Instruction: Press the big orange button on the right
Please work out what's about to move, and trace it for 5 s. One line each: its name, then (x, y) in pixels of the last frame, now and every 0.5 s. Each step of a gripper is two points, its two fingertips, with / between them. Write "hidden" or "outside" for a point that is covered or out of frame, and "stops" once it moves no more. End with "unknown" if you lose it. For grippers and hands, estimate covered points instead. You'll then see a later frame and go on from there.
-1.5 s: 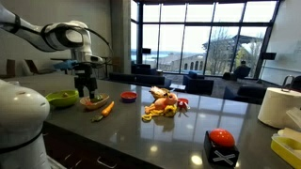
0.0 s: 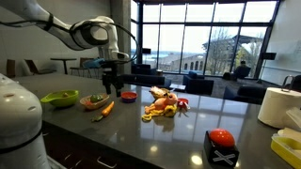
gripper: (119, 97)/(109, 95) (141, 94)/(129, 91) (166, 90)/(151, 88) (189, 91)/(179, 91) (200, 96)/(200, 96) (208, 107)/(208, 107) (210, 115)/(210, 115) (219, 118)/(219, 118) (225, 117)/(225, 117) (226, 112)/(225, 112) (224, 111)/(224, 111)

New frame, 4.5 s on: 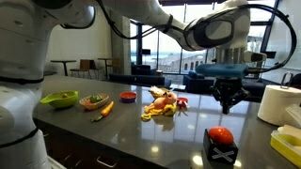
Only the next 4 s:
gripper: (226, 113)/(226, 113) (224, 111)/(224, 111) (224, 115)/(223, 115) (221, 123)/(221, 123) (221, 128)/(221, 128) (220, 118)/(219, 118) (207, 105)/(207, 104) (179, 102)/(178, 102) (151, 104)/(151, 104)

